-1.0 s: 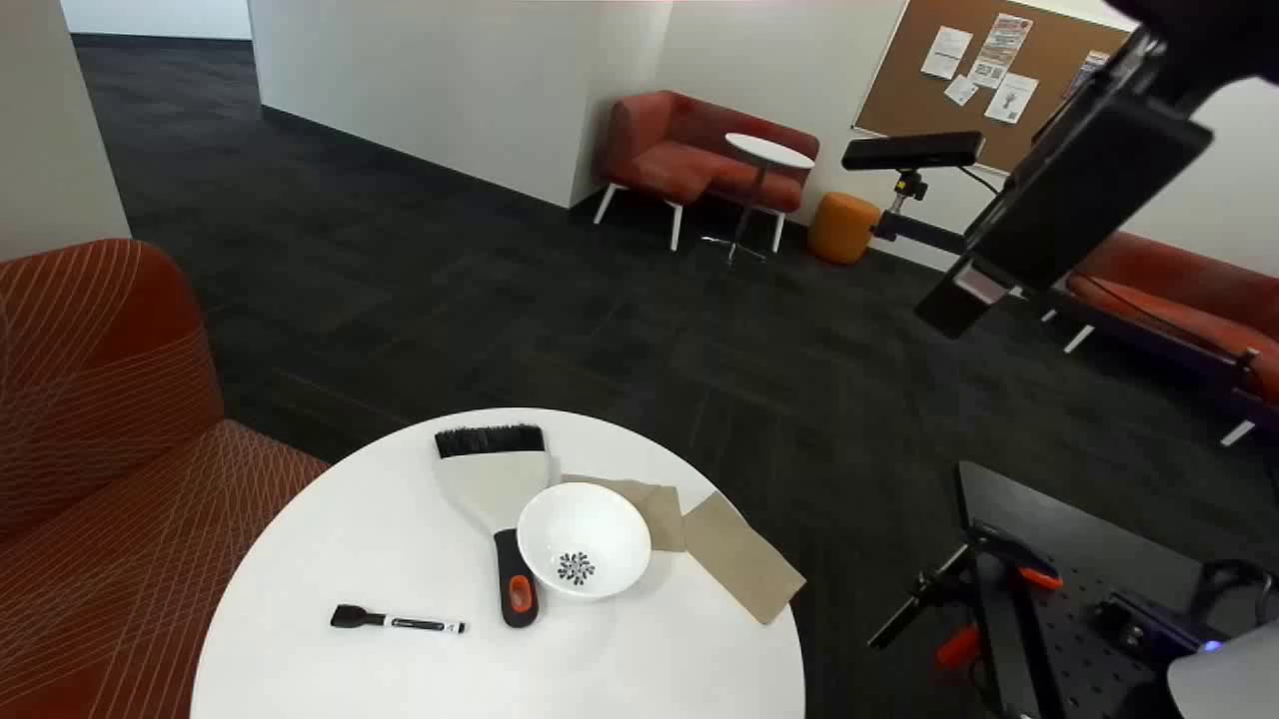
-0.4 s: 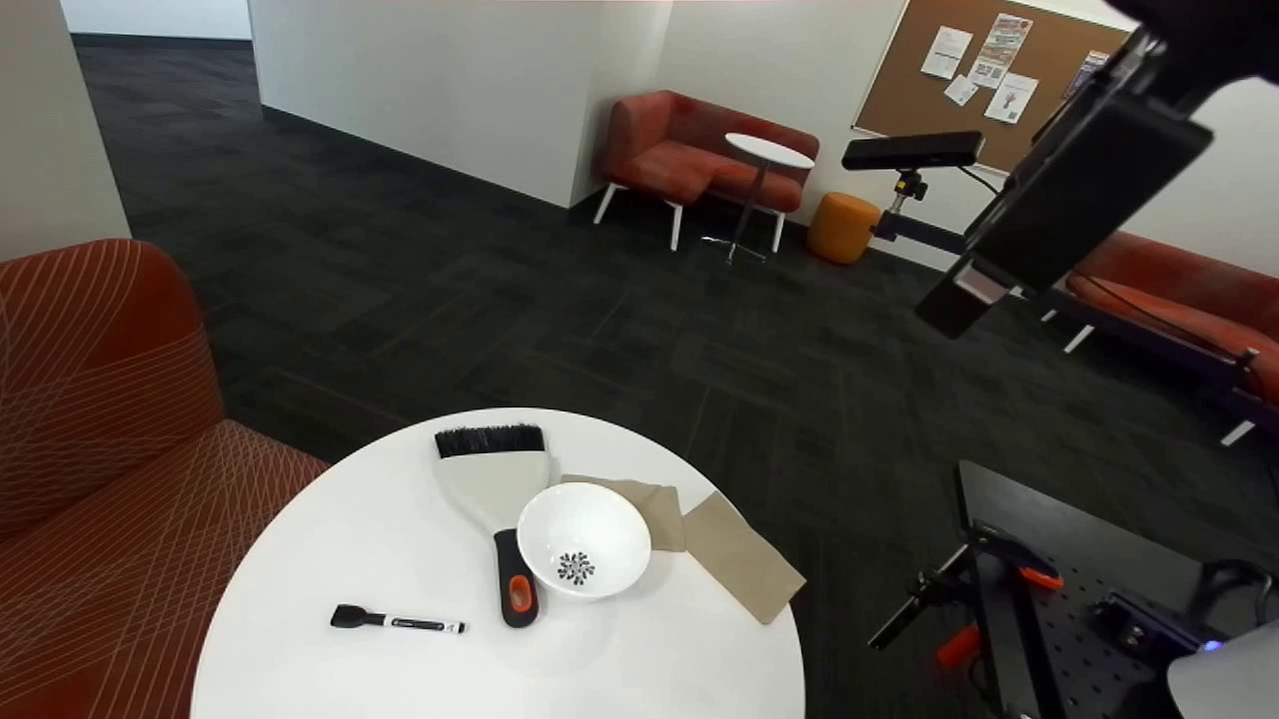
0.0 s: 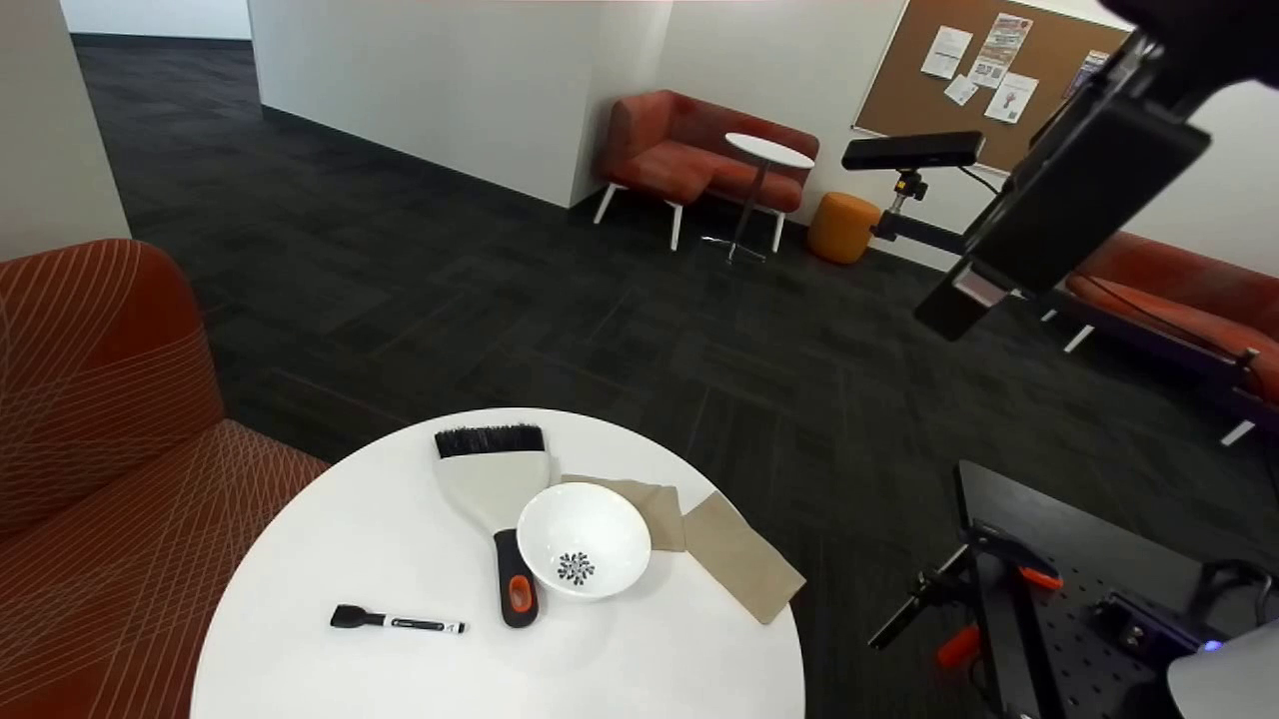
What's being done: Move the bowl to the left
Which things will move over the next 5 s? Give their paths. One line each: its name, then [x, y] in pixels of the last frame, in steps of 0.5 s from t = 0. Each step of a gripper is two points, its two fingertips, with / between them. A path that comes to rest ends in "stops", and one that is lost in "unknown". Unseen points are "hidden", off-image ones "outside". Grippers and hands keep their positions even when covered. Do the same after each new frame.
gripper: [970, 246]/[930, 320] [894, 309]/[855, 405] [773, 402]/[732, 501] [697, 458]/[654, 557] [676, 482]/[632, 587] [655, 495]/[611, 593] [619, 527]/[576, 619] [609, 550]/[569, 642] [597, 554]/[559, 642] [584, 551]/[546, 635] [580, 560]/[555, 614]

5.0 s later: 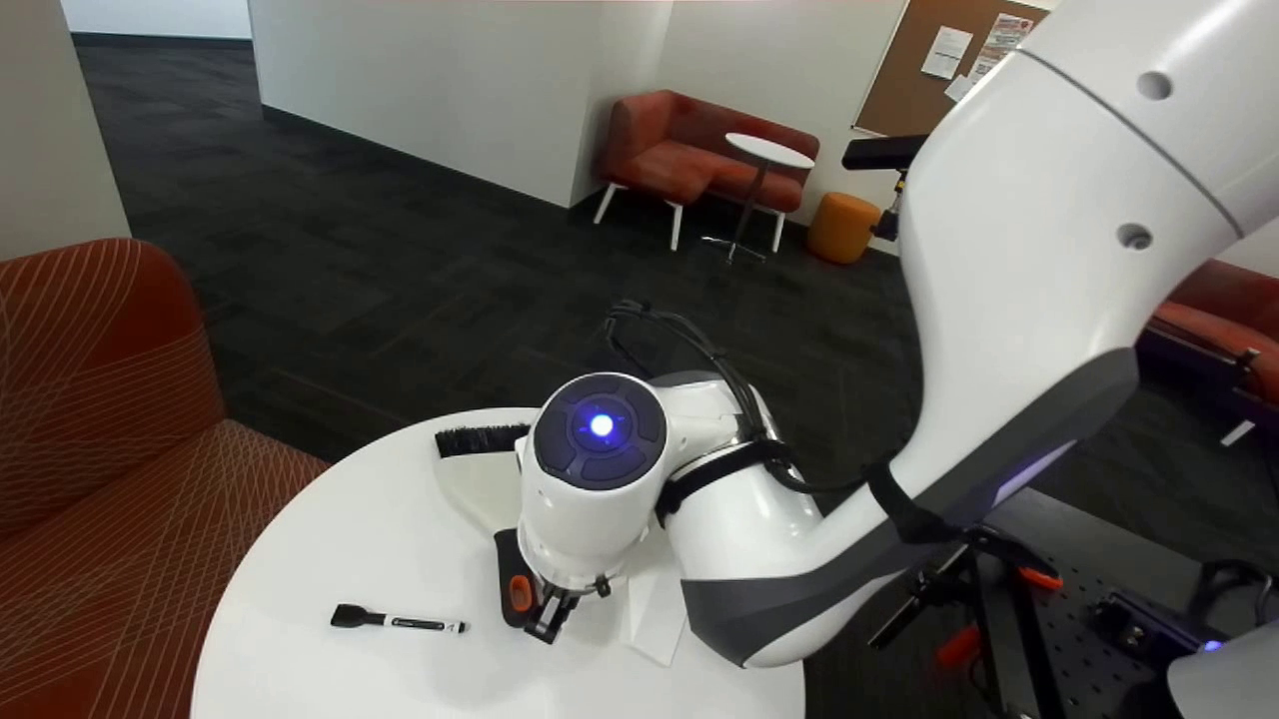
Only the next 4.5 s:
gripper: [580, 560]/[555, 614] [566, 579]/[561, 589] [583, 602]/[579, 609] [594, 683]/[591, 692] outside outside outside outside outside [439, 672]/outside

